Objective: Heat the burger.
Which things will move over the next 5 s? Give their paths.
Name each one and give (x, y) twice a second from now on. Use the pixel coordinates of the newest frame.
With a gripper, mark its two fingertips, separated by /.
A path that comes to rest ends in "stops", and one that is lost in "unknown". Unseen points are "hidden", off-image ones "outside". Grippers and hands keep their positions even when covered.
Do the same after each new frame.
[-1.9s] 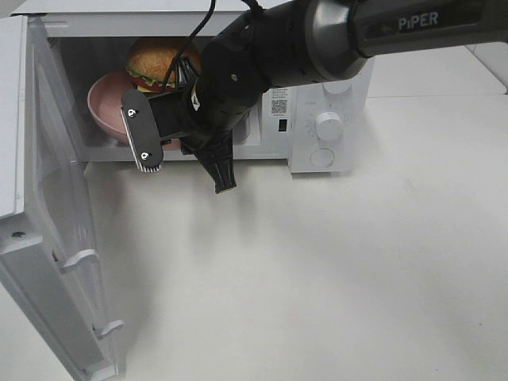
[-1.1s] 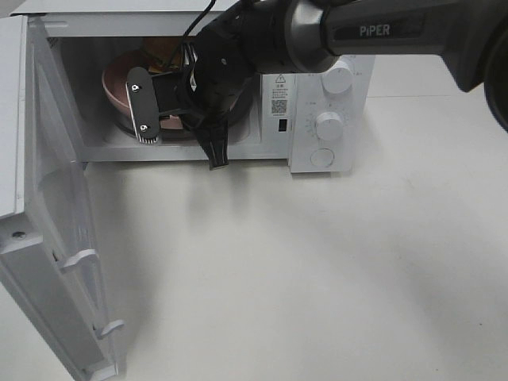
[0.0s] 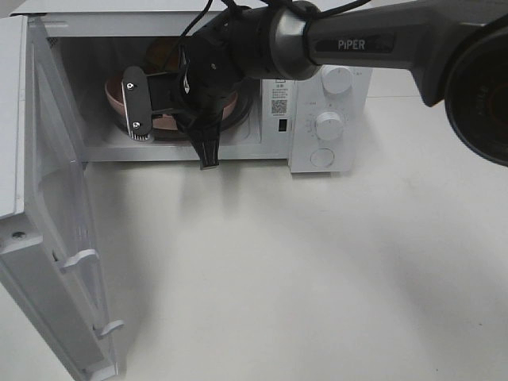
pink plate: (171, 98) (171, 110) stops
right gripper: (179, 125)/(177, 113) (180, 135)/(178, 108) (172, 137)/(165, 79) (194, 162)/(185, 87) (221, 187)/(217, 108) (269, 209)/(296, 182) (317, 232)/(375, 256) (425, 248)/(489, 265) outside outside outside

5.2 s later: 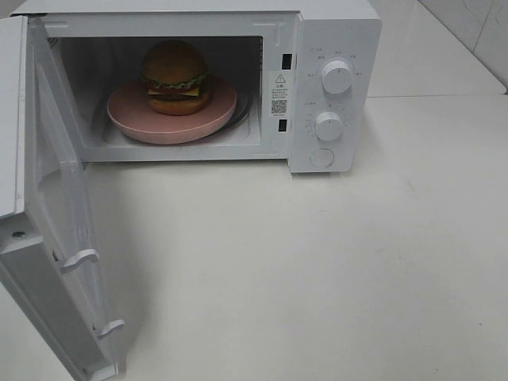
white microwave door: (49, 198) (49, 198) (49, 198) (49, 198) (49, 198) (49, 198) (49, 198) (49, 198) (53, 197) (140, 152) (161, 115)
left gripper: outside outside outside outside outside outside outside outside outside (83, 148)/(85, 155) (154, 124)/(157, 129)

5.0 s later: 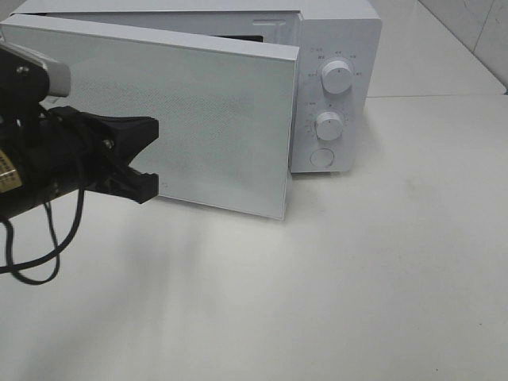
white microwave door: (161, 115) (162, 105) (162, 100) stops
left gripper: (154, 124)/(157, 129) (207, 91)/(212, 95) (251, 73)/(257, 76) (261, 74)/(267, 77) (251, 81)/(258, 84) (205, 144)/(259, 165) (146, 215)/(244, 253) (71, 258)/(153, 298) outside outside outside

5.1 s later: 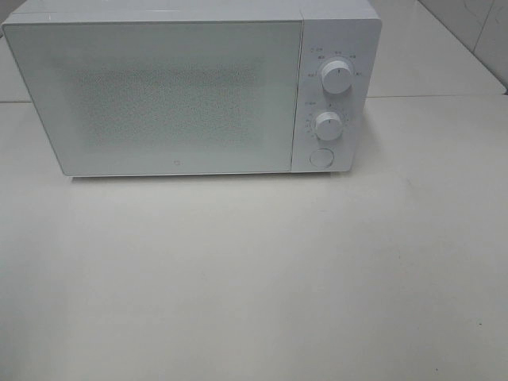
right gripper: outside outside outside outside outside outside outside (437, 115)/(506, 116) (378, 144)/(447, 146) (334, 143)/(400, 145) (318, 130)/(379, 131)

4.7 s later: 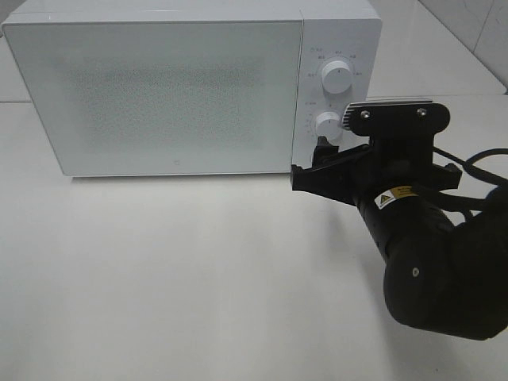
right gripper: (321, 141)/(386, 142) (316, 122)/(374, 124) (308, 115)/(363, 117) (302, 122)/(356, 123) (305, 125)/(351, 125) (311, 122)/(345, 123) (314, 123)/(342, 124) (316, 129)/(339, 120) (319, 134)/(335, 116) (320, 138)/(333, 113) (320, 139)/(332, 112)

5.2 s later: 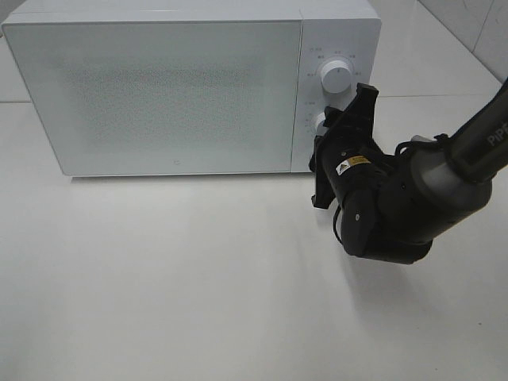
right gripper: (321, 139)/(332, 112) (324, 146)/(329, 105) (291, 124)/(319, 193) (278, 159)/(324, 196) (325, 202)/(359, 208) (375, 239)/(414, 240) outside outside outside outside outside

